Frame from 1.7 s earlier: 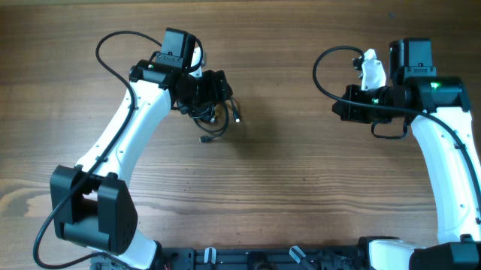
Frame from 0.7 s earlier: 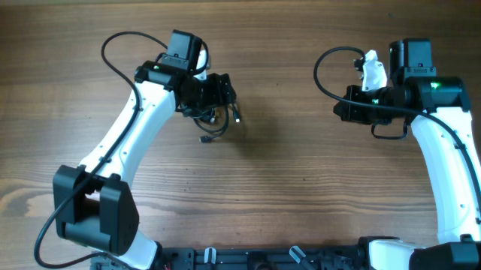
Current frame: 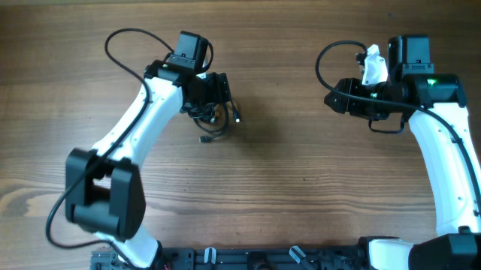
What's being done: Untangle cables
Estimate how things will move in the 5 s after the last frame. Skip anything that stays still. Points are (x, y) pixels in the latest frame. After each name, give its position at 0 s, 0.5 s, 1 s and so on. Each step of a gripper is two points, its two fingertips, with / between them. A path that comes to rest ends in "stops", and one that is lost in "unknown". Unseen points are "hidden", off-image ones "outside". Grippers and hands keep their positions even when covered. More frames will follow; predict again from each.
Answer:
tangled black cable bundle: (213, 113) (213, 113) (213, 113) (213, 113) (214, 113) (219, 116) (226, 118) (234, 116) stops
robot's left gripper: (199, 102)/(227, 94) (201, 97)/(218, 92) (196, 103)/(207, 100) (200, 105)/(215, 105) (202, 105)/(213, 106) (214, 110)/(222, 111) (224, 112)/(224, 112) (210, 97)/(224, 93) (212, 124)/(223, 114) (215, 126)/(222, 118) (216, 125)/(222, 119)

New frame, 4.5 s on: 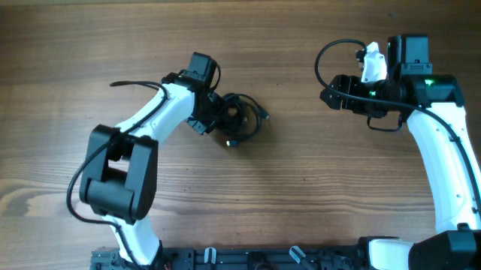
tangled black cable bundle: (237, 116) (238, 116) (238, 116) (238, 117) (237, 121) (232, 119) (229, 104) (236, 97) (237, 99) (235, 101) (232, 96)
robot's left gripper: (215, 126)/(222, 118) (216, 125)/(222, 119) (215, 129)/(223, 120) (215, 129)/(223, 120) (221, 126)/(221, 125) (211, 117)/(211, 117) (212, 101)/(212, 101) (221, 97)/(221, 96) (223, 96)/(223, 96) (223, 95)/(223, 94) (224, 89)/(224, 89)
robot's right gripper: (321, 95)/(347, 101) (321, 95)/(347, 101) (321, 95)/(347, 101) (321, 95)/(347, 101) (321, 95)/(347, 101) (311, 82)/(332, 86) (269, 82)/(286, 84) (239, 92)/(253, 94) (238, 94)/(247, 96) (232, 97)/(242, 100) (238, 101)/(238, 101)

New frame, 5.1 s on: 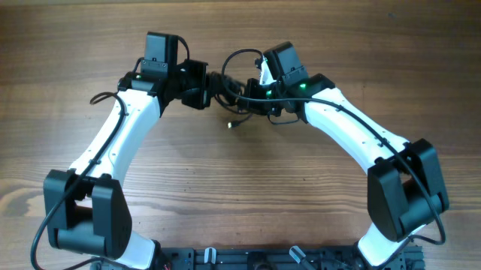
tangled black cable bundle: (231, 92) (223, 74) (218, 68) (238, 52) (240, 61) (241, 69) (243, 78) (238, 94) (233, 109) (228, 122) (226, 123)
robot's left gripper: (226, 81)/(226, 81) (210, 66)/(210, 66) (213, 67)/(213, 67) (225, 59)/(225, 59) (229, 65)/(229, 65) (241, 65)/(242, 65) (236, 41)/(236, 41) (222, 82)/(222, 82) (214, 104)/(219, 99) (201, 125)/(211, 115) (201, 133)/(207, 126)
robot's right gripper: (238, 105)/(239, 105) (242, 107)/(242, 107) (229, 83)/(240, 85) (247, 71)/(259, 77) (253, 65)/(262, 68) (250, 72)/(255, 76) (250, 78)/(251, 79) (270, 107)/(270, 107) (264, 105)/(280, 108) (228, 92)/(239, 94) (220, 98)/(229, 101)

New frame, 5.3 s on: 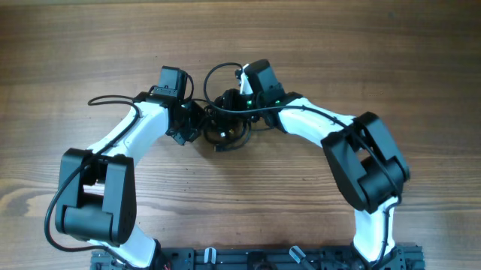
tangled black cable bundle: (225, 124) (221, 124) (224, 121) (227, 118) (230, 115) (227, 115) (228, 117) (228, 118) (227, 116) (225, 113) (231, 111)
robot's left gripper: (201, 132)/(207, 126) (202, 132)/(206, 126) (203, 129)/(205, 126) (216, 103)/(225, 93) (223, 110)/(230, 103) (216, 111)/(223, 104) (219, 114)/(224, 107) (221, 116)/(226, 112) (221, 117)/(226, 113) (219, 118)/(224, 114) (218, 120)/(222, 117)
robot's right gripper: (214, 107)/(223, 110) (206, 104)/(214, 106) (216, 107)/(216, 107) (252, 111)/(252, 111) (244, 100)/(251, 103) (233, 82)/(242, 86) (227, 102)/(235, 107) (225, 105)/(228, 107) (227, 106)/(229, 107) (231, 80)/(232, 81) (262, 67)/(262, 67)

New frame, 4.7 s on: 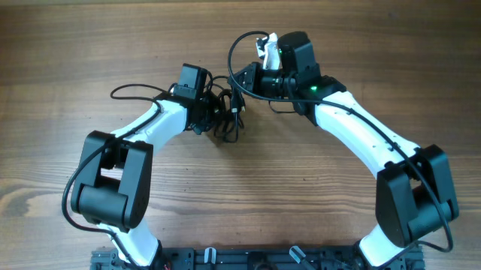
tangled black cable bundle: (225, 112) (234, 111) (246, 111) (253, 113) (261, 114) (265, 116) stops
robot's left gripper: (218, 118)/(223, 114) (222, 119)/(223, 117) (226, 107)/(230, 105) (216, 114)/(233, 106) (216, 119)/(245, 108) (216, 119)/(247, 109) (216, 119)/(247, 108) (216, 119)/(247, 108) (217, 123)/(246, 108) stops
robot's right gripper: (230, 80)/(232, 81) (297, 84)/(297, 84) (312, 97)/(313, 98) (301, 98)/(317, 103) (297, 97)/(319, 105) (296, 97)/(321, 106) (296, 97)/(321, 105) (295, 96)/(320, 104) (287, 98)/(311, 101) (281, 101)/(305, 102) (278, 103)/(302, 103)

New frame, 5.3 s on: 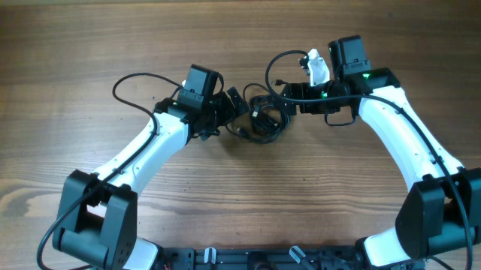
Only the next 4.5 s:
robot's left gripper: (218, 124)/(246, 105) (218, 124)/(245, 106) (219, 125)/(245, 105) (218, 126)/(245, 107) (217, 127)/(243, 108) (222, 129)/(247, 113) (223, 128)/(244, 115) (237, 130)/(252, 122) (241, 124)/(241, 124) (263, 71)/(263, 71)
robot's right gripper: (276, 104)/(301, 104) (276, 105)/(302, 104) (276, 105)/(302, 104) (276, 104)/(301, 104) (276, 102)/(301, 102) (277, 100)/(304, 102) (294, 89)/(322, 98) (321, 82)/(348, 96) (313, 84)/(339, 93) (290, 79)/(301, 79)

